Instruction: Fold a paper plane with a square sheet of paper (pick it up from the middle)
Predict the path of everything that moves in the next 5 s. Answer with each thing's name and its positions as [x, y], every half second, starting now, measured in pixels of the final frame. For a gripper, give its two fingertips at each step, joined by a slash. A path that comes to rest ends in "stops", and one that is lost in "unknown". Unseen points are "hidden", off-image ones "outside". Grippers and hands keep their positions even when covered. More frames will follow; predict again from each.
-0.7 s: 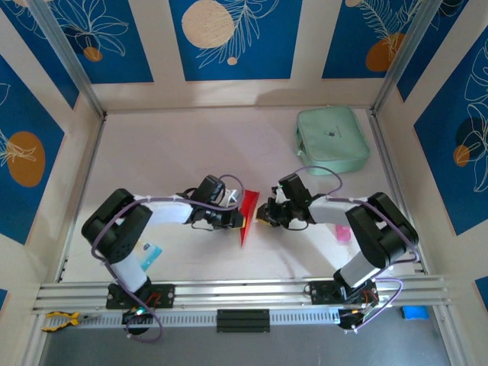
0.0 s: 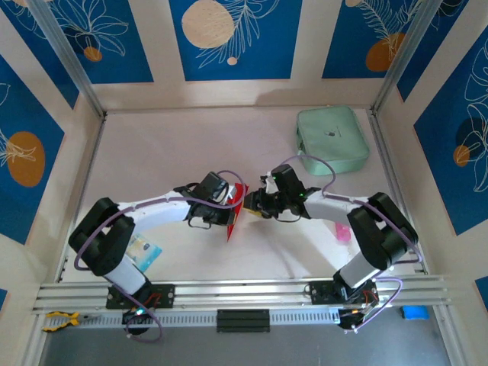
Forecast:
robot's left gripper: [232, 220]/[232, 220] [232, 221]/[232, 221] [230, 223]/[232, 223] [231, 226]/[234, 226] [232, 227]/[236, 228] [234, 227]/[237, 228] [227, 219]/[228, 219] [223, 217]/[225, 217] stops
robot's right gripper: [243, 206]/[249, 210] [238, 208]/[243, 211] [246, 213]/[248, 214] [246, 214]/[247, 215] [246, 215]/[248, 215] [247, 215]/[249, 216] [250, 208]/[255, 211] [257, 209]/[262, 212] stops

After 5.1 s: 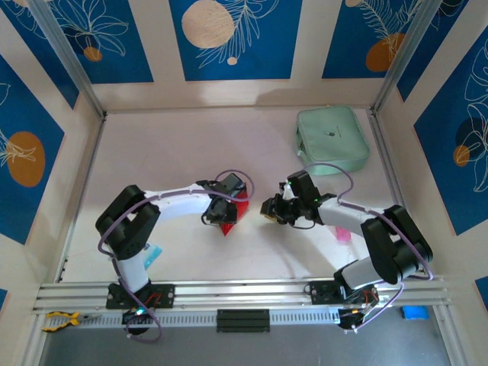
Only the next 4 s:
robot's left gripper: [222, 220]/[231, 220] [222, 220]/[233, 220] [223, 216]/[234, 215] [196, 201]/[212, 200] [143, 185]/[171, 180] [140, 175]/[168, 175] [138, 178]/[164, 177] [138, 173]/[165, 173] [138, 173]/[165, 173]
robot's right gripper: [262, 212]/[267, 215] [263, 216]/[268, 220] [265, 214]/[270, 217] [291, 192]/[305, 197] [319, 184]/[336, 186] [312, 174]/[329, 174] [310, 170]/[334, 170] stops

